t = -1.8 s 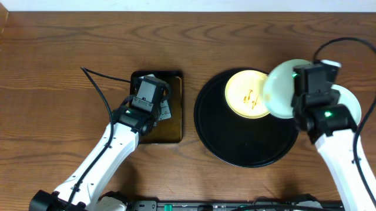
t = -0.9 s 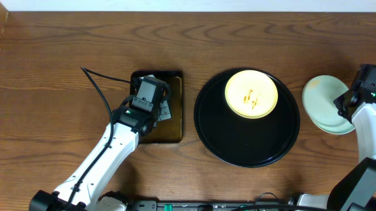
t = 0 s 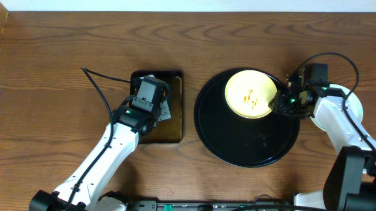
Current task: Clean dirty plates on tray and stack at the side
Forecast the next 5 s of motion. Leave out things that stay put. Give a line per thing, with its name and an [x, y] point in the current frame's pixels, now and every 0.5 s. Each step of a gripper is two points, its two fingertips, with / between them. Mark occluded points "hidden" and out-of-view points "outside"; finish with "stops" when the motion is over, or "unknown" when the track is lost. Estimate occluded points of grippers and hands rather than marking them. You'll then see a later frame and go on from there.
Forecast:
yellow plate: [251, 94] [243, 99] [230, 108] [228, 110] [227, 111] [227, 111] [227, 111] [227, 110] [226, 107] [231, 102] [232, 104]
orange and green sponge: hidden hidden [175, 94] [208, 102] [237, 110] [237, 113] [225, 110] [195, 102] [163, 98] [157, 101] [157, 101]
robot's left gripper: [157, 105]/[158, 105] [157, 105]/[158, 105] [168, 97]/[169, 97] [213, 101]/[214, 101] [236, 113]/[237, 113] [237, 115]/[238, 115] [221, 111]/[222, 111] [202, 103]/[203, 103] [158, 99]/[159, 98] [155, 101]/[156, 101] [155, 101]/[156, 101]
robot's right gripper: [270, 104]/[279, 107] [267, 109]/[271, 111] [254, 114]/[254, 114] [250, 116]/[250, 116] [250, 116]/[250, 116] [250, 116]/[250, 116] [250, 116]/[250, 116] [249, 116]/[249, 116] [253, 101]/[253, 101] [264, 92]/[264, 92] [258, 88]/[269, 87]

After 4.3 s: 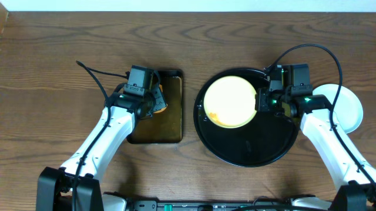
yellow plate: [230, 102] [231, 103] [232, 104] [229, 104] [232, 100] [245, 90] [254, 93] [251, 87] [257, 84] [300, 90] [337, 100]
robot's right gripper: [256, 96]/[256, 96] [265, 89]/[269, 89] [252, 90]/[262, 89] [250, 97]/[253, 97] [249, 96]/[249, 96] [272, 83]/[272, 83] [281, 86]/[281, 86] [272, 86]/[272, 86] [279, 85]/[279, 85] [330, 92]/[330, 92] [375, 115]/[375, 115]

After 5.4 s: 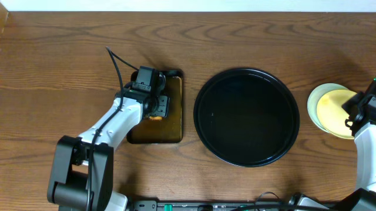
yellow plate: [342, 114] [334, 108] stops
robot's left gripper: [150, 103]/[165, 106] [143, 97]/[160, 99] [129, 130]/[151, 126] [122, 140]/[146, 136] [115, 142]/[141, 138] [115, 142]/[141, 138] [115, 143]/[141, 138] [115, 143]/[141, 139] [115, 143]/[141, 138] [115, 143]/[141, 138] [111, 141]/[137, 137]
robot's right gripper: [358, 104]/[367, 112] [292, 103]/[304, 107] [273, 122]/[300, 130] [268, 121]/[300, 123] [277, 127]/[310, 130] [277, 127]/[311, 130] [282, 120]/[317, 121] [286, 113]/[321, 114] [276, 119]/[308, 120] stops

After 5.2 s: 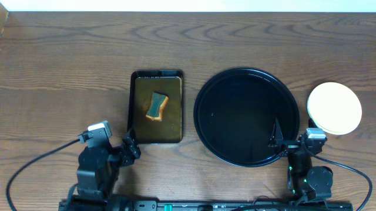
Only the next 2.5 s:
robot's left gripper: [107, 135]/[132, 130] [102, 118]/[128, 116] [105, 120]/[131, 119] stops

